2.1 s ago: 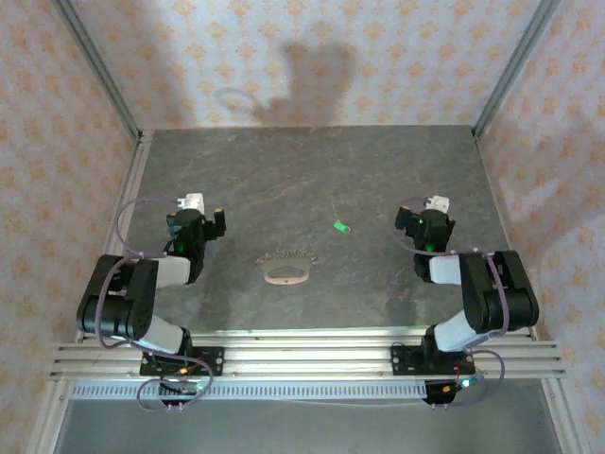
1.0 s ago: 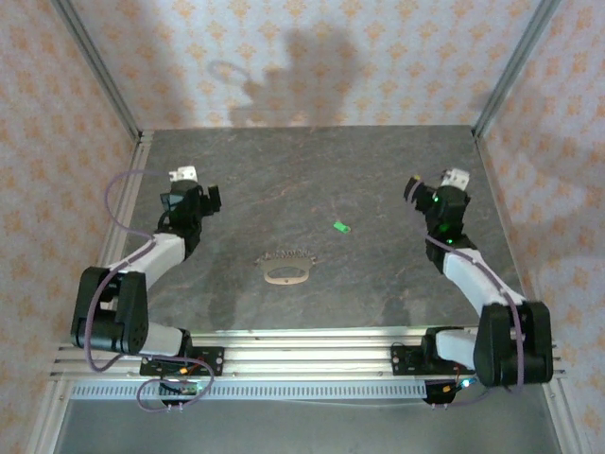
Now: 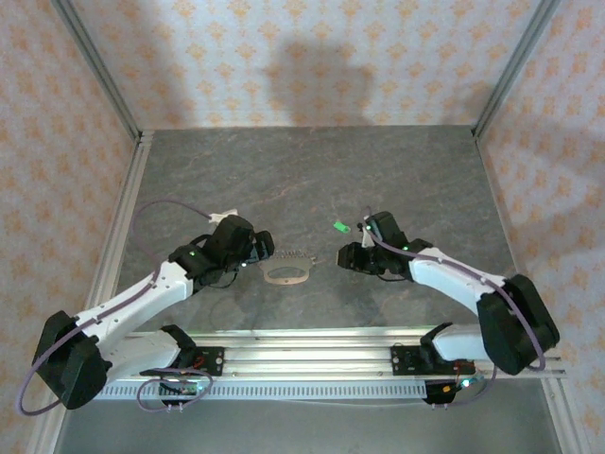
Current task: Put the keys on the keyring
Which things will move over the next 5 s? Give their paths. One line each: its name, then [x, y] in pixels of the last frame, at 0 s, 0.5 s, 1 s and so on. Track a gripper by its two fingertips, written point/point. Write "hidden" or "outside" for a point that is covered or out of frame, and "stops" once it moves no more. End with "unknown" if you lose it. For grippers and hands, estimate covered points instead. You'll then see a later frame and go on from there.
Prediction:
metal plate with keyrings: [286, 268] [286, 268] [286, 267] [285, 267] [285, 267] [285, 267] [287, 264] [295, 250] [303, 236] [289, 230] [289, 230]
robot's left gripper: [235, 250]/[266, 241] [247, 236]/[277, 224] [242, 230]/[270, 215] [243, 229]/[271, 215] [244, 228]/[271, 213] [245, 227]/[273, 212] [247, 228]/[274, 213] [252, 216]/[275, 206] [262, 209]/[282, 203] [252, 209]/[274, 201] [258, 209]/[272, 205]
robot's right gripper: [340, 260]/[351, 262] [318, 259]/[328, 259] [315, 265]/[323, 264] [313, 264]/[320, 263] [311, 263]/[319, 262] [311, 259]/[313, 258] [312, 257]/[312, 257] [305, 223]/[305, 223] [310, 210]/[310, 210] [303, 215]/[303, 215] [300, 220]/[300, 220]

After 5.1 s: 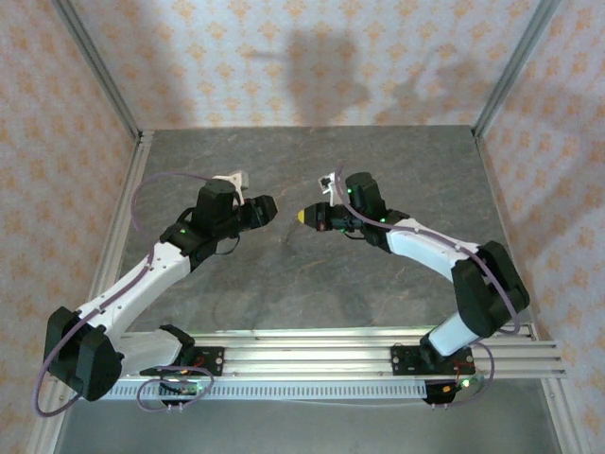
metal plate with keyrings: [289, 231] [280, 215] [277, 209] [279, 211] [282, 214] [286, 219] [287, 222] [300, 224] [306, 224] [301, 225] [302, 222]
robot's left gripper: [261, 208]/[274, 204] [278, 185]/[285, 183] [283, 171]/[289, 169] [292, 176]/[297, 175] [296, 177]/[298, 177] [298, 179]/[300, 180] [298, 183]/[298, 183] [295, 201]/[295, 201] [290, 196]/[290, 196] [296, 194]/[296, 194] [297, 192]/[297, 192]
robot's right gripper: [300, 216]/[300, 216] [295, 184]/[295, 184] [296, 182]/[296, 182] [297, 181]/[297, 181] [300, 180]/[300, 180] [300, 180]/[300, 180] [300, 182]/[300, 182] [296, 186]/[300, 188] [312, 178]/[317, 182] [310, 183]/[314, 185] [303, 190]/[305, 191]

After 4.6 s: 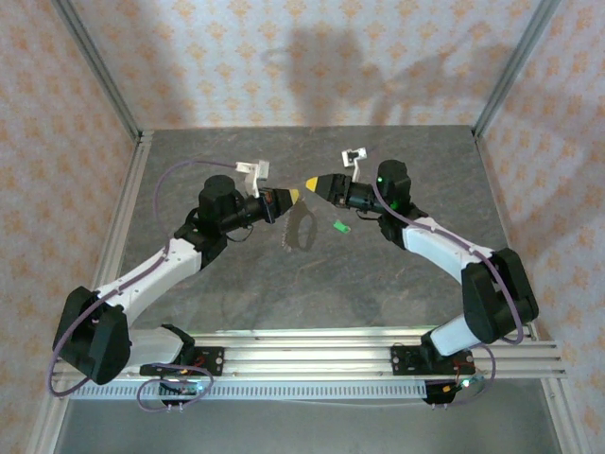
metal plate with keyrings: [300, 225] [302, 221] [302, 223] [303, 215] [304, 202] [300, 202] [296, 204] [297, 202] [299, 202] [302, 201] [310, 205]
robot's left gripper: [297, 192]/[297, 192] [297, 192]/[297, 192] [298, 192]/[298, 192] [293, 188]/[296, 188] [286, 171]/[297, 168] [290, 169]/[299, 167] [296, 170]/[300, 170] [298, 172]/[299, 172] [300, 172]/[300, 172] stops
robot's right gripper: [308, 184]/[312, 186] [303, 190]/[304, 191] [301, 192]/[302, 193] [304, 190]/[304, 190] [316, 174]/[316, 174] [306, 173]/[306, 173] stops

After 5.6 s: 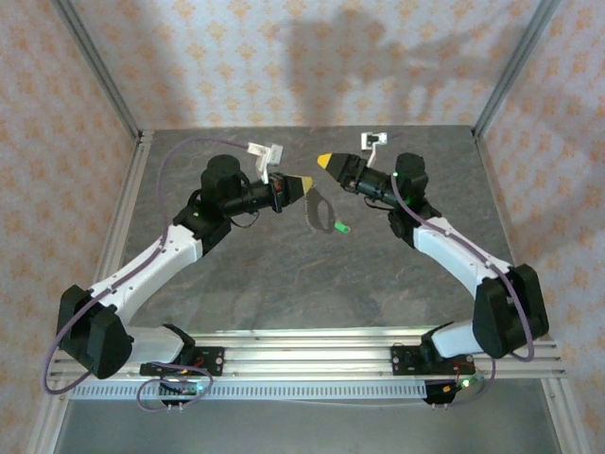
metal plate with keyrings: [320, 210] [302, 201] [318, 208] [317, 204] [316, 200] [317, 199] [319, 198] [323, 189] [319, 173] [314, 165] [310, 168]
robot's left gripper: [310, 181]/[310, 181] [309, 175]/[309, 175] [317, 179]/[317, 179] [319, 180]/[319, 180] [321, 180]/[321, 180] [320, 182]/[320, 182] [310, 155]/[319, 161] [260, 141]/[292, 137] [267, 152]/[289, 151] [297, 136]/[302, 137] [309, 137]/[313, 139]
robot's right gripper: [319, 160]/[323, 164] [330, 168]/[334, 168] [327, 174]/[329, 172] [326, 175]/[327, 174] [325, 178]/[325, 176] [324, 179]/[324, 179] [328, 168]/[328, 168] [332, 158]/[332, 158] [328, 146]/[328, 146] [330, 133]/[330, 133] [319, 134]/[319, 134]

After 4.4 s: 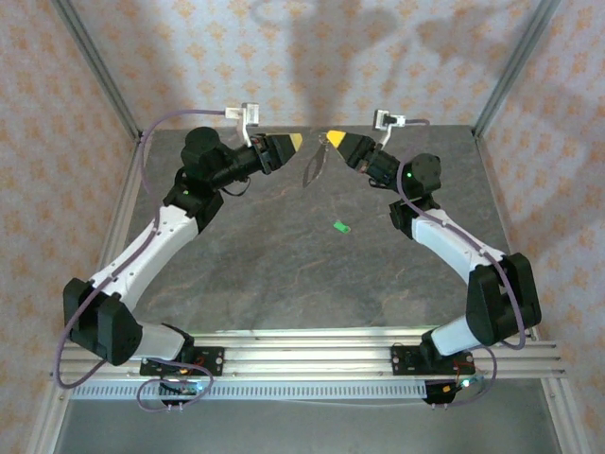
metal plate with keyrings: [315, 165] [311, 167] [316, 169] [326, 175] [323, 197] [320, 204] [323, 200] [321, 208] [322, 201] [323, 192] [322, 185]
robot's left gripper: [294, 136]/[300, 137] [308, 139]/[312, 140] [316, 139]/[316, 139] [320, 151]/[320, 151] [322, 163]/[322, 163] [322, 176]/[322, 176] [324, 178]/[324, 178] [324, 178]/[324, 178] [319, 165]/[325, 173] [312, 150]/[321, 156] [319, 147]/[325, 152]
robot's right gripper: [329, 134]/[329, 134] [321, 133]/[321, 133] [319, 133]/[319, 133] [339, 131]/[340, 134] [333, 164]/[336, 163] [332, 169]/[334, 168] [328, 170]/[329, 168] [326, 173]/[326, 173] [330, 168]/[330, 168] [334, 155]/[334, 155] [334, 147]/[334, 147]

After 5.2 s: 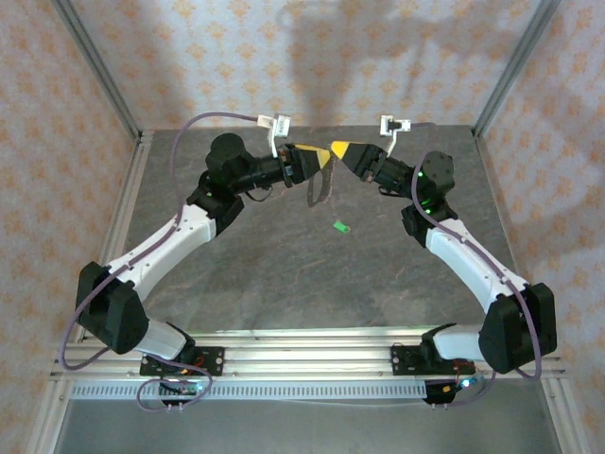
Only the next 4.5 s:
metal plate with keyrings: [321, 183] [325, 181] [329, 187] [328, 197] [327, 200] [327, 204] [327, 207] stops
robot's left gripper: [324, 151]/[328, 153] [326, 150]/[327, 151] [330, 157]/[330, 157] [328, 165]/[328, 165] [329, 174]/[329, 174] stops
robot's right gripper: [334, 145]/[334, 145] [332, 145]/[332, 145] [350, 144]/[353, 145] [350, 162]/[353, 162] [338, 170]/[340, 170] [332, 171]/[332, 170] [331, 171]/[331, 171] [332, 175]/[333, 174] stops

